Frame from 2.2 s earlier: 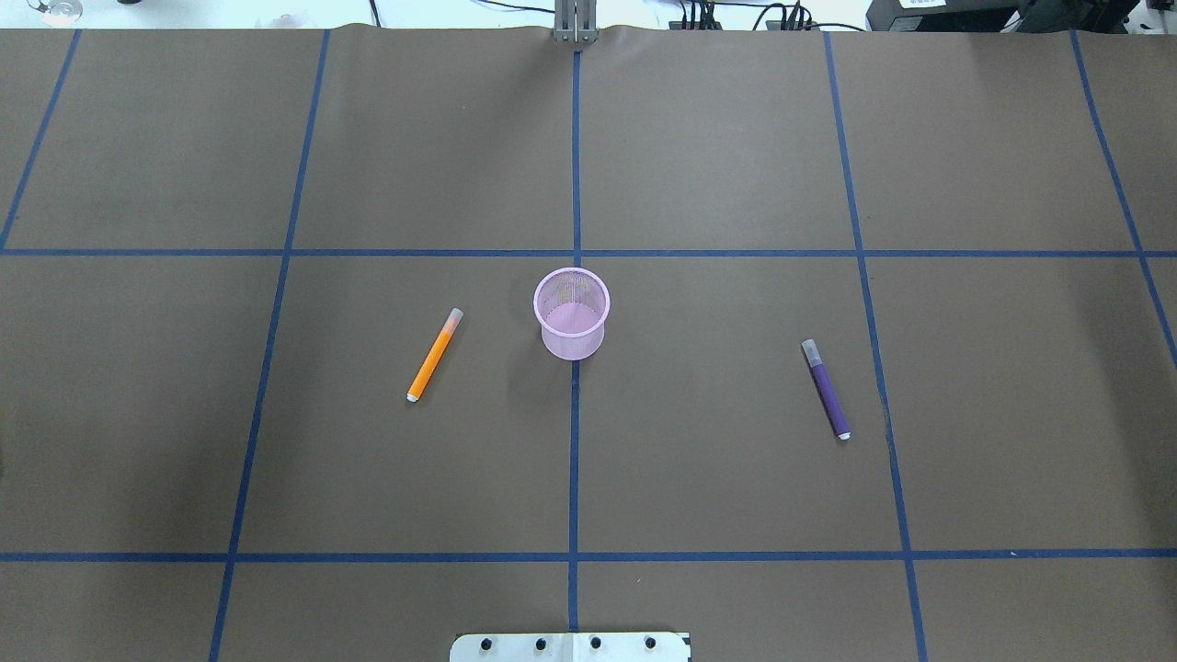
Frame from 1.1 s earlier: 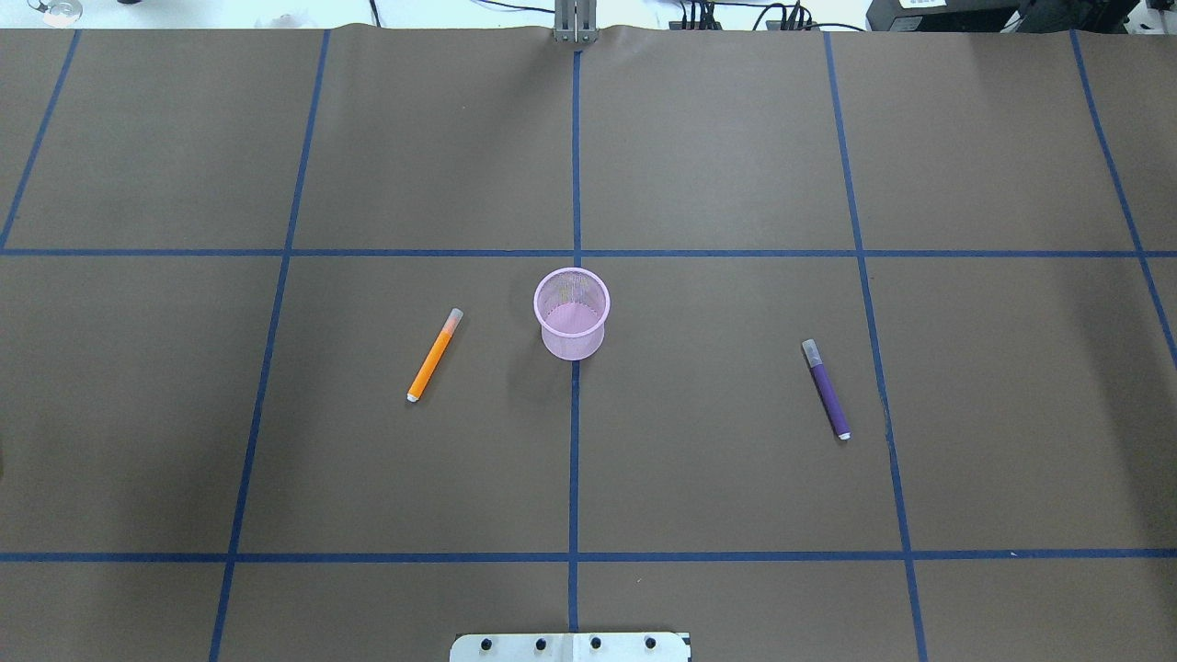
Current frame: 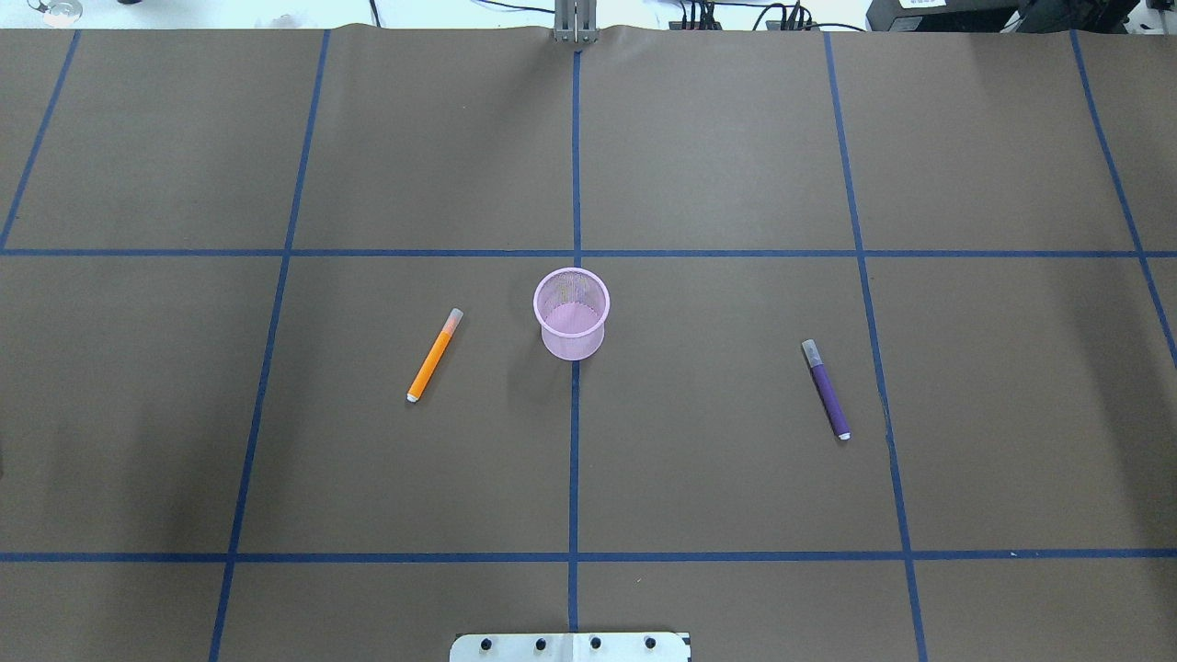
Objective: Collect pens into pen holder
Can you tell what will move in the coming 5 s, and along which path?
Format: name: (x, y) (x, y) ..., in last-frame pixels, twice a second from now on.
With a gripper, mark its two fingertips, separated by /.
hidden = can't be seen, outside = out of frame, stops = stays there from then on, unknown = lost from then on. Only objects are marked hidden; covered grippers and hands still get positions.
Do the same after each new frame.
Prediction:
robot's left gripper: outside outside outside/(19, 386) outside/(25, 396) outside/(14, 406) outside/(7, 411) stops

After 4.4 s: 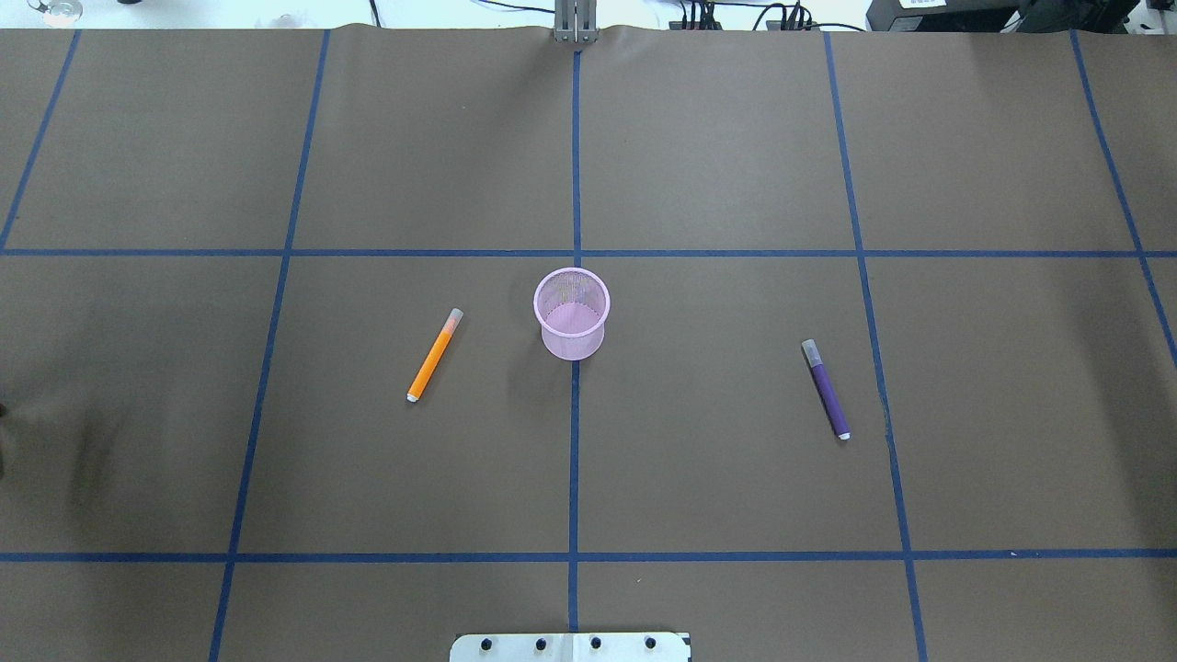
green pen: hidden hidden (22, 394) (143, 292) (265, 191) (380, 98) (424, 99) (463, 111) (470, 117) stops
robot's left gripper: outside/(1, 417) outside (20, 379)/(33, 376) (121, 230)/(134, 229) (234, 72)/(248, 71) (376, 65)/(390, 65) (420, 68)/(434, 68) (460, 83)/(475, 84) (466, 90)/(480, 90) stops

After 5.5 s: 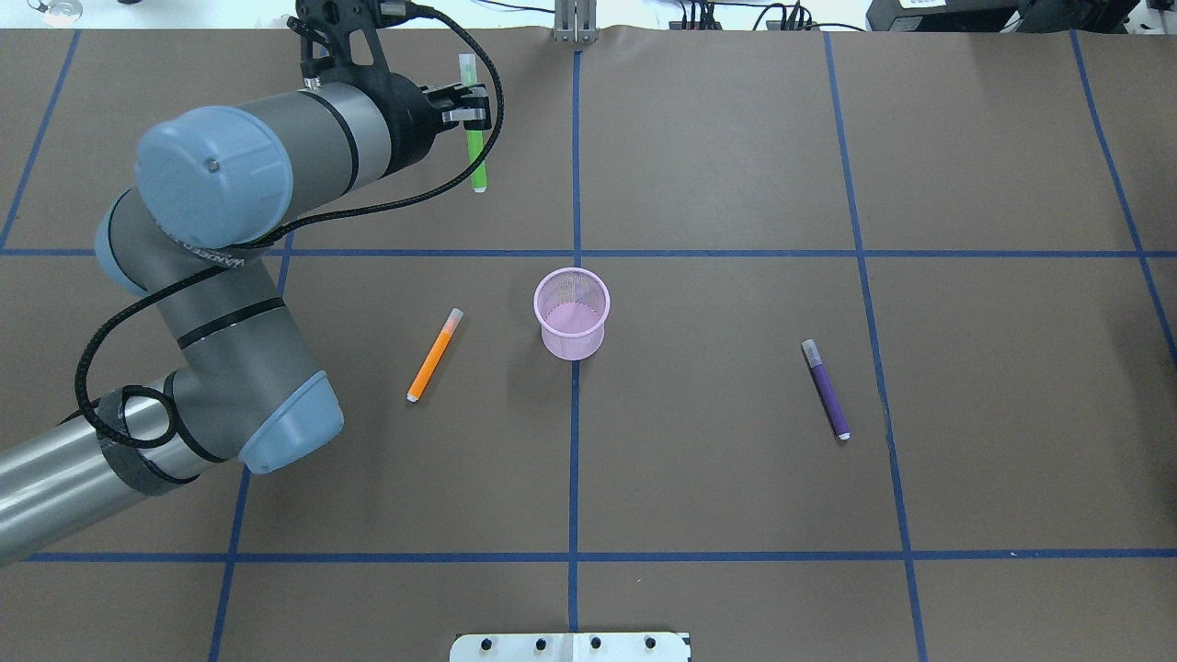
green pen: (474, 123) (473, 124) (471, 125) (470, 125) (470, 125) (491, 150) (548, 221) (569, 250) (576, 262) (577, 275) (576, 288)
yellow pen: hidden hidden hidden hidden hidden hidden (1162, 243) (1134, 226) (1095, 202) (1004, 189) (900, 180)
robot's left gripper: (468, 94)/(482, 95) (467, 94)/(481, 95) (465, 97)/(479, 97) (464, 97)/(479, 98) (464, 97)/(478, 97) (480, 109)/(494, 109) (551, 194)/(565, 196) (577, 231)/(590, 233) (573, 242)/(586, 244) (549, 252)/(600, 261) (481, 264)/(547, 276)
robot's right gripper: outside outside outside outside outside outside (1167, 246)/(1175, 243) (1120, 200)/(1131, 198) (1072, 175)/(1082, 173) (1033, 147)/(1043, 144) (926, 127)/(936, 124)

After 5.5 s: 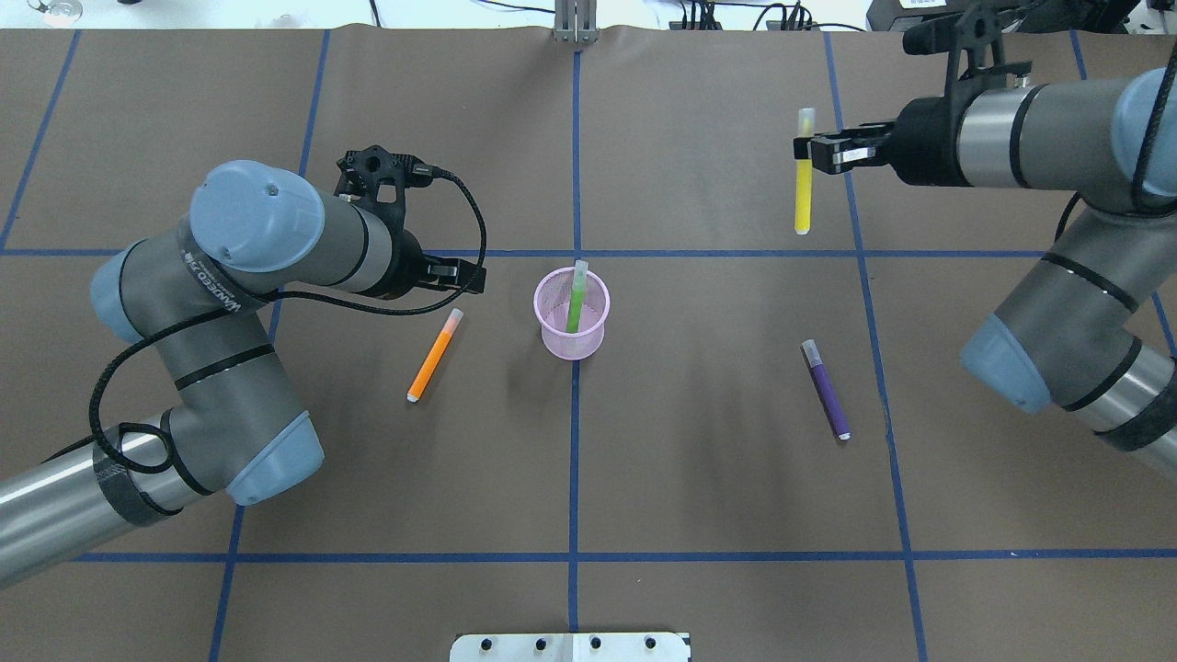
yellow pen: (804, 171) (739, 193) (717, 201) (714, 202) (703, 203) (655, 210) (607, 217) (572, 242) (572, 272) (557, 300) (554, 310)
orange pen: (434, 355) (434, 355) (434, 355) (439, 355) (439, 349) (416, 312) (394, 275) (377, 250) (373, 245) (380, 233) (409, 178)
robot's left gripper: (414, 277)/(479, 285) (415, 319)/(477, 327) (426, 337)/(480, 345) (442, 341)/(465, 345) (446, 334)/(457, 336) (419, 280)/(431, 282) (398, 249)/(409, 251) (380, 231)/(392, 232) (379, 229)/(390, 231) (386, 218)/(397, 220) (415, 149)/(428, 151)
robot's right gripper: (802, 150)/(813, 146) (726, 174)/(738, 171) (708, 182)/(719, 177) (706, 184)/(718, 180) (702, 182)/(713, 178) (655, 176)/(667, 172) (592, 179)/(605, 176) (558, 226)/(571, 222) (564, 256)/(576, 252) (547, 263)/(590, 251) (585, 269)/(654, 261)

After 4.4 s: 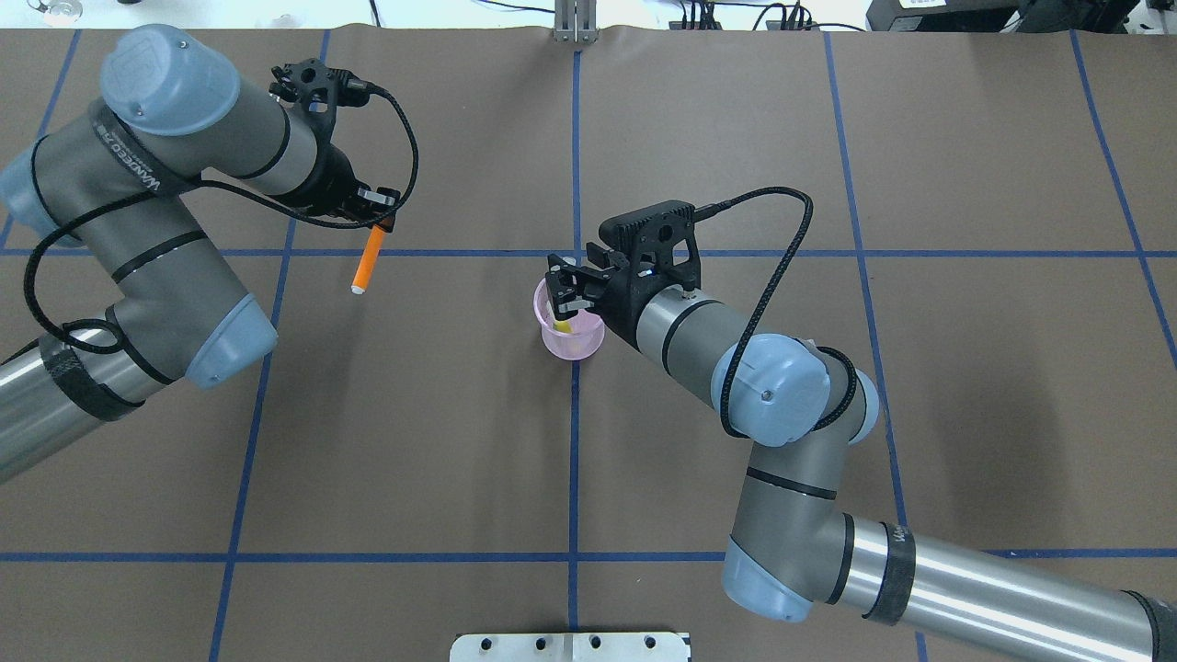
orange pen: (375, 243) (398, 198) (443, 129) (504, 149) (511, 165) (517, 181) (519, 186) (520, 189) (519, 189) (523, 194) (534, 204)
robot's left gripper: (381, 225)/(393, 227) (404, 169)/(417, 171) (444, 100)/(456, 100) (499, 121)/(510, 119) (505, 142)/(516, 140) (516, 157)/(526, 156) (517, 162)/(528, 161) (518, 163)/(528, 162) (516, 165)/(527, 164) (515, 165)/(526, 164) (531, 179)/(541, 178)
robot's right gripper: (554, 262)/(586, 253) (560, 269)/(628, 260) (677, 281)/(748, 279) (762, 319)/(832, 320) (785, 342)/(851, 338) (789, 359)/(847, 355) (797, 370)/(846, 365) (801, 375)/(843, 370) (807, 380)/(834, 376) (809, 382)/(828, 380) (812, 364)/(824, 364)

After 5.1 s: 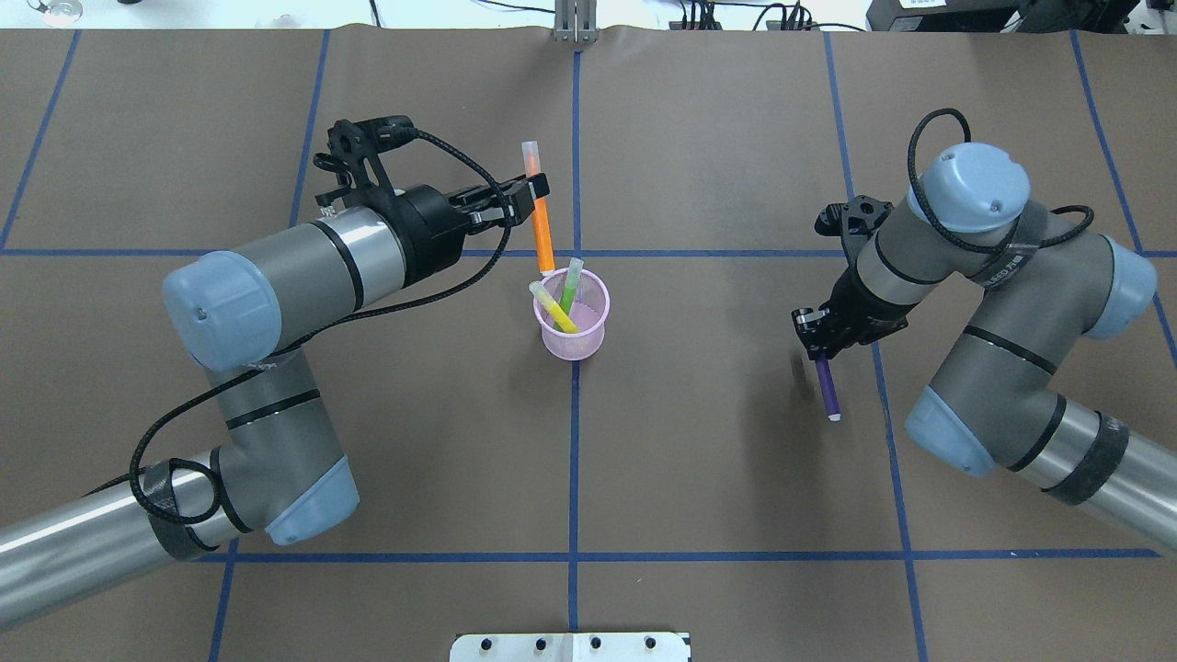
orange pen: (539, 208) (567, 233) (568, 236) (567, 243) (573, 258) (569, 294) (567, 305) stops
purple pen: (822, 370) (814, 331) (809, 319) (811, 311) (808, 307) (804, 296) (766, 244) (713, 212) (667, 227) (630, 249) (593, 271)
robot's left gripper: (536, 183)/(546, 182) (566, 211)/(576, 210) (564, 213)/(574, 214) (564, 220)/(574, 221) (572, 239)/(583, 240) (573, 245)/(602, 247) (561, 227)/(620, 231) (463, 171)/(519, 167) (328, 103)/(383, 86) (290, 98)/(345, 81) (278, 111)/(332, 97)
robot's right gripper: (813, 360)/(824, 359) (805, 318)/(817, 318) (799, 303)/(811, 303) (800, 296)/(812, 296) (796, 294)/(809, 293) (793, 282)/(806, 282) (755, 224)/(768, 223) (696, 195)/(708, 192) (620, 217)/(632, 213) (583, 244)/(595, 241) (579, 258)/(591, 254)

